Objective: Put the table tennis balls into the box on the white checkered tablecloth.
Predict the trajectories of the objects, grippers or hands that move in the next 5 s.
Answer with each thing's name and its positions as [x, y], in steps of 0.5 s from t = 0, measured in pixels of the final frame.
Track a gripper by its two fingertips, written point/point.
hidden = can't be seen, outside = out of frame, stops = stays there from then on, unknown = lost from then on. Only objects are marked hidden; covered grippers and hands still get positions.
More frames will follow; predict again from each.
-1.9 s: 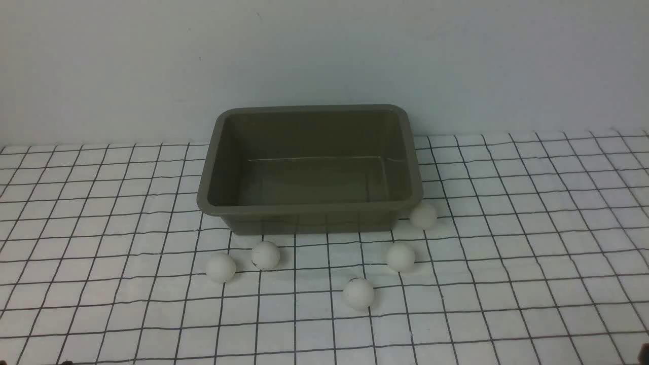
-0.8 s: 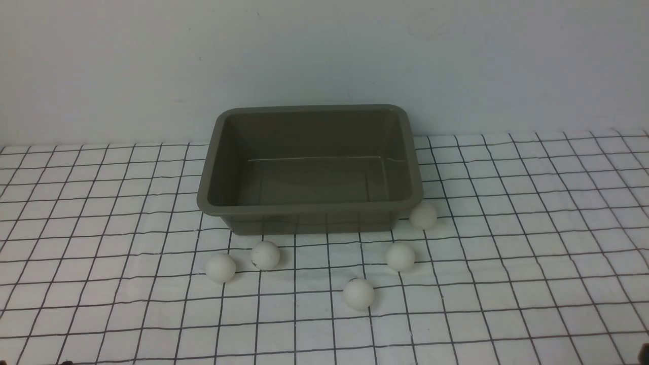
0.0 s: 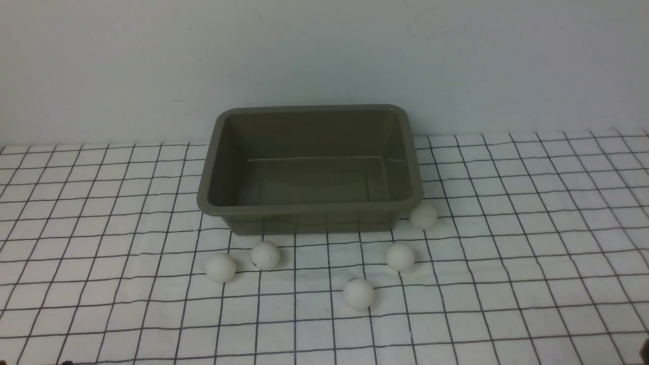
robot's left gripper: outside outside outside [11, 361]/[65, 359] outside/[26, 310] outside/[25, 293] [46, 281]/[87, 287] [46, 264]/[97, 277] [45, 264]/[97, 277] [42, 259]/[95, 271] [42, 258]/[94, 271]
robot's right gripper: outside outside outside outside [635, 301]/outside [553, 227]/[585, 207] [482, 200]/[506, 179] [441, 196]/[464, 174] [426, 219]/[441, 194] [417, 221]/[433, 197] [420, 222]/[432, 207]

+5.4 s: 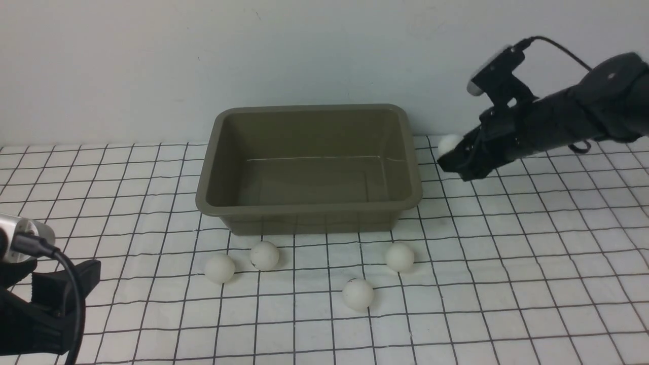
white table tennis ball: [450, 147] [423, 165] [396, 183] [379, 187] [375, 171] [376, 169] [372, 178] stops
white table tennis ball: [401, 257] [401, 257] [401, 257] [401, 257] [401, 257] hidden hidden [451, 202] [377, 192] [320, 178] [294, 164]
robot's left gripper: [42, 258]/[94, 271] [42, 258]/[94, 271] [41, 256]/[94, 269] [38, 251]/[91, 263] [37, 249]/[90, 262] [37, 249]/[90, 262] [35, 246]/[89, 258] [36, 248]/[90, 260] [36, 248]/[90, 260] [36, 248]/[90, 260] [40, 254]/[92, 266]
robot's right gripper: [439, 163]/[454, 148] [370, 160]/[386, 141] [471, 109]/[493, 87] [530, 195]/[557, 175] [412, 257]/[441, 238] [385, 261]/[414, 246] [400, 253]/[418, 241] [414, 187]/[433, 174] [354, 159]/[378, 140] [439, 172]/[462, 150] [369, 313]/[396, 287]

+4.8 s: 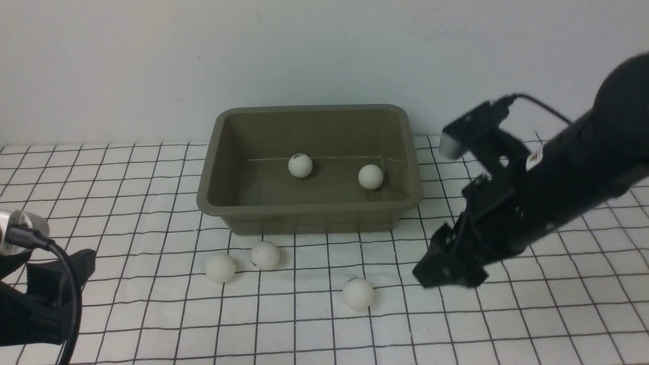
white table tennis ball: [300, 165] [284, 162] [283, 161] [293, 161] [302, 160] stops
white table tennis ball: [358, 294] hidden hidden hidden [384, 182] [350, 188] [339, 177] [334, 174] [328, 173] [326, 175] [328, 181]
robot's left gripper: [36, 248]/[90, 260] [40, 254]/[93, 267] [40, 254]/[93, 267] [40, 253]/[93, 267] [40, 253]/[93, 268] [45, 253]/[97, 266] [58, 243]/[108, 261] [129, 254]/[163, 274] [163, 242]/[190, 260] [203, 255]/[223, 274] [221, 265]/[235, 279]
robot's right gripper: [409, 298]/[435, 273] [352, 311]/[377, 284] [347, 305]/[365, 287] [407, 279]/[423, 257] [355, 167]/[375, 148] [334, 158]/[363, 132] [434, 45]/[470, 9] [560, 121]/[605, 79] [551, 156]/[594, 116] [548, 150]/[591, 109] [557, 143]/[602, 101]

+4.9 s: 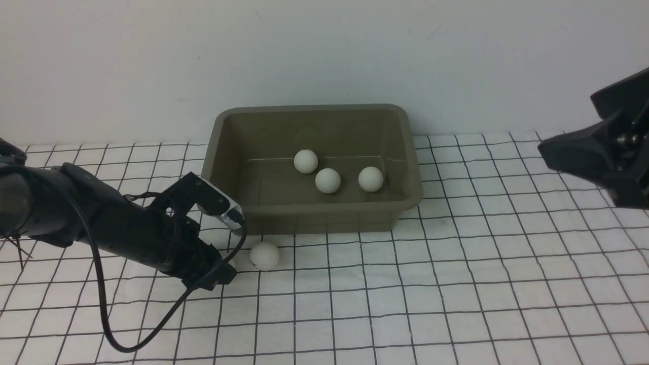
white table tennis ball: [305, 161] [305, 161] [305, 159] [313, 160] [330, 160] [347, 159] [347, 159] [342, 160] stops
white table tennis ball: hidden [244, 213] [266, 187] [286, 174] [306, 169] [319, 169] stops
white table tennis ball: [265, 255] [265, 255] [265, 255] [265, 255] [265, 255] hidden hidden [295, 242] [229, 164] [250, 192] [251, 192]
robot's left gripper: [216, 264]/[230, 277] [240, 181]/[255, 197] [235, 150]/[257, 167] [199, 282]/[224, 293] [236, 258]/[270, 272] [249, 250]/[283, 261] [293, 266]/[313, 276] [214, 151]/[234, 164] [245, 111]/[279, 131] [242, 94]/[277, 115] [244, 95]/[279, 115]
robot's right gripper: [552, 147]/[596, 105] [565, 137]/[611, 94] [558, 143]/[603, 101] [557, 145]/[601, 101] [552, 145]/[596, 103] [551, 145]/[595, 103] [548, 145]/[591, 101] [541, 147]/[583, 104] outside outside outside

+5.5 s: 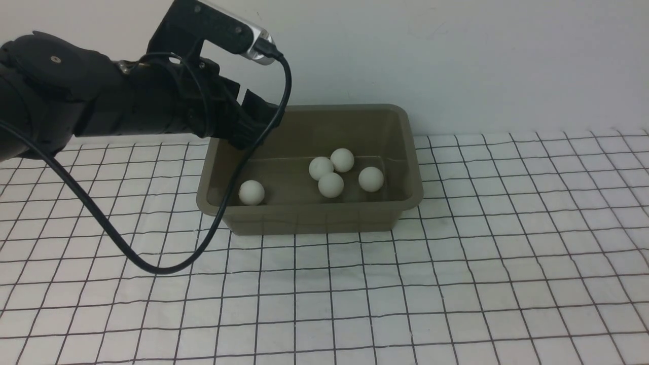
robot's left gripper: [244, 95]/[280, 115] [244, 95]/[280, 115] [251, 97]/[287, 114] [287, 57]/[322, 55] [304, 49]/[338, 67] [217, 107]/[257, 127] outside outside/[7, 353] outside/[4, 354] outside/[32, 361] outside

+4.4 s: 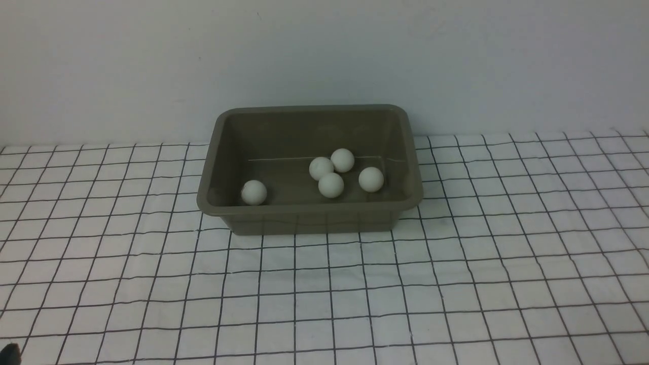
robot's left gripper: outside/[23, 357] outside outside outside outside outside stops

